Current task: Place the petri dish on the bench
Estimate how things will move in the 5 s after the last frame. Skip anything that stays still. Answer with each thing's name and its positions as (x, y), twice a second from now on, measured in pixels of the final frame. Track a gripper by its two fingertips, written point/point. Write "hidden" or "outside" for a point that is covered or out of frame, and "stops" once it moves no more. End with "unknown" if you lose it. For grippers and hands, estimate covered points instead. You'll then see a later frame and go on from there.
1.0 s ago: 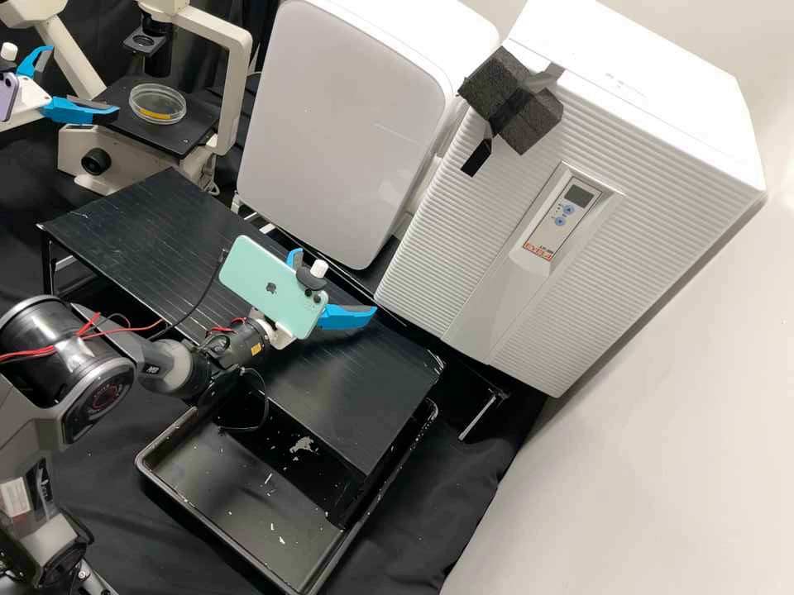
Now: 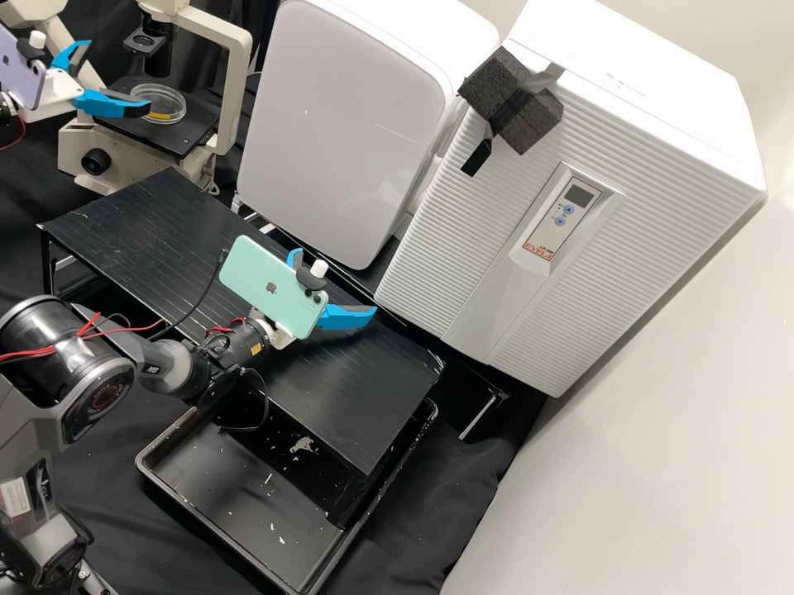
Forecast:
clear petri dish: (158, 103) (158, 103) (158, 103) (158, 103) (158, 103) (158, 104) (159, 105) (163, 109) (136, 105) (145, 114) (178, 172)
left gripper: (91, 41)/(151, 103) (103, 69)/(160, 123) (114, 68)/(172, 119) (121, 68)/(180, 119) (129, 71)/(184, 119) (138, 75)/(185, 118) (146, 79)/(186, 119) (149, 84)/(187, 123) (123, 81)/(163, 115) (133, 88)/(169, 124) (180, 142)/(189, 192)

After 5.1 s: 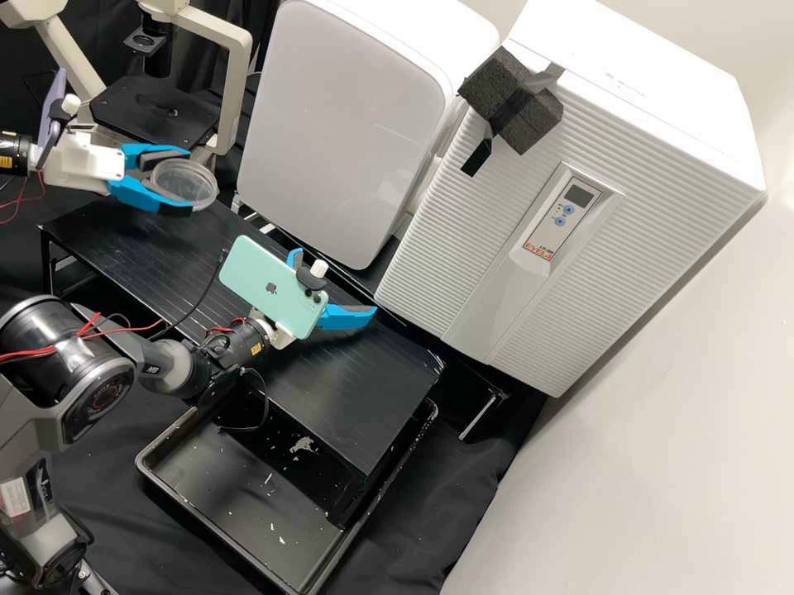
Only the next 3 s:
clear petri dish: (185, 183) (212, 241) (221, 265) stops
left gripper: (190, 152)/(193, 206) (229, 210)/(212, 271) (242, 234)/(224, 293) (243, 235)/(226, 292) (216, 201)/(212, 264) (171, 144)/(190, 218) (127, 88)/(167, 172)

